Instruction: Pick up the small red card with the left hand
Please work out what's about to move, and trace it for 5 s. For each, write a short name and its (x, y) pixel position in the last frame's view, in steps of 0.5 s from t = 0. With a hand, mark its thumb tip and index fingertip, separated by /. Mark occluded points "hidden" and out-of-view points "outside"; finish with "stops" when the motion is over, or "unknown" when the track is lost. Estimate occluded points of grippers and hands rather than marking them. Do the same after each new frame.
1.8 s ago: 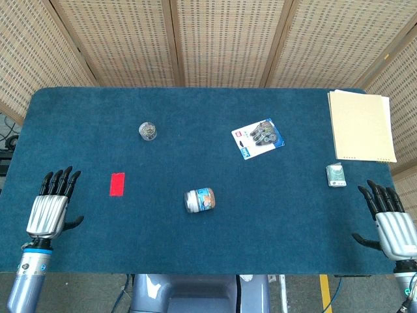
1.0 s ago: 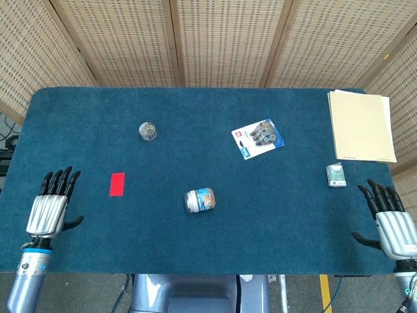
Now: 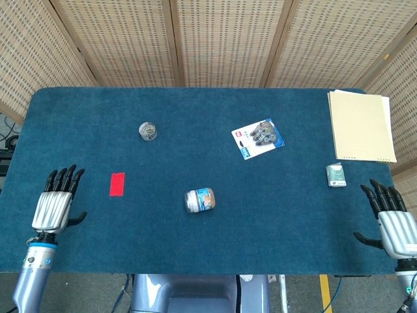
left robot hand: (86, 213)/(83, 170) (96, 204)/(97, 165) (103, 202)/(106, 164) (111, 200)/(115, 163) (115, 200)/(120, 164) (114, 198)/(119, 164) (115, 198)/(121, 163) (115, 198)/(121, 164) (116, 196)/(122, 163) (116, 193)/(123, 159) (117, 191)/(122, 156)

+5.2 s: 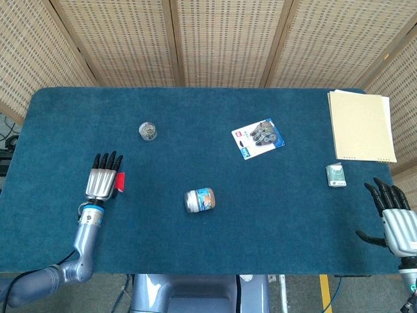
left robot hand: (117, 190)/(122, 156) (118, 190)/(123, 163) (118, 193)/(123, 174) (119, 194)/(123, 177) (113, 197)/(116, 186) (108, 194)/(111, 186) (109, 195)/(111, 188) (110, 195)/(112, 188) (111, 195)/(113, 189) stops

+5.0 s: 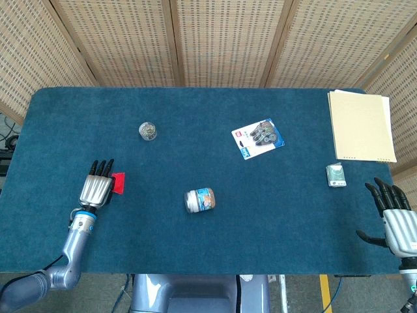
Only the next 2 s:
small red card: (117, 183) (117, 182) (116, 178) (113, 171) (112, 162)
left robot hand: (111, 192)/(112, 188) (110, 188)/(111, 185) (107, 179)/(108, 176) (104, 169)/(104, 166) (105, 161)/(106, 158)

